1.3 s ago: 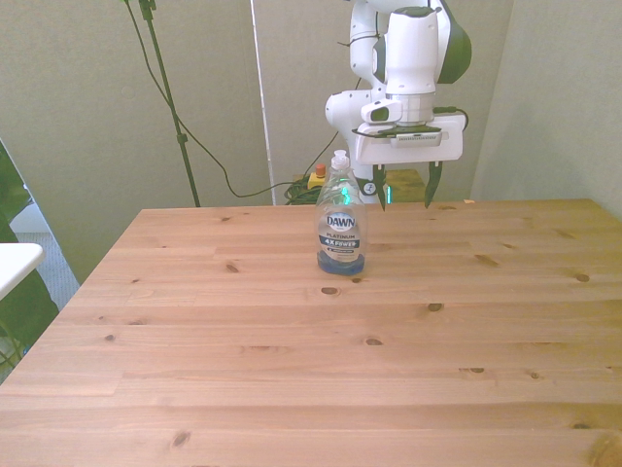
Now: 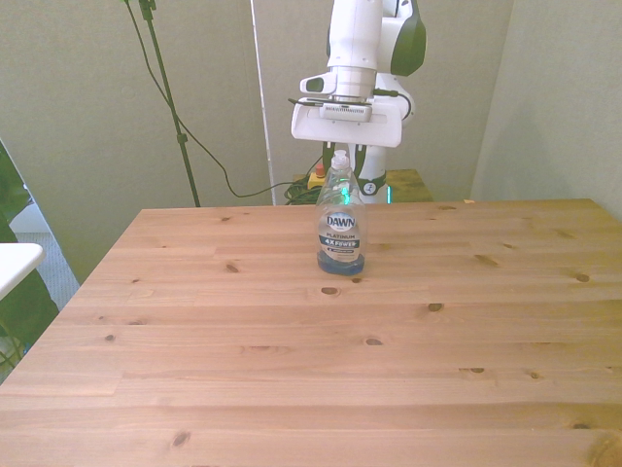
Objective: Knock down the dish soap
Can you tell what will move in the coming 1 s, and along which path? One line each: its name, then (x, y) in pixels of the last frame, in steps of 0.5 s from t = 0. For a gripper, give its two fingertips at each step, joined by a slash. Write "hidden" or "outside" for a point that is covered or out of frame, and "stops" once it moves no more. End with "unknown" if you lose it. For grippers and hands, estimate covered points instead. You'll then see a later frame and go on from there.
clear bottle of blue dish soap: (341, 221) (336, 260) (328, 305)
robot gripper: (328, 187)/(356, 189) (323, 217)/(332, 218) (314, 259)/(317, 260)

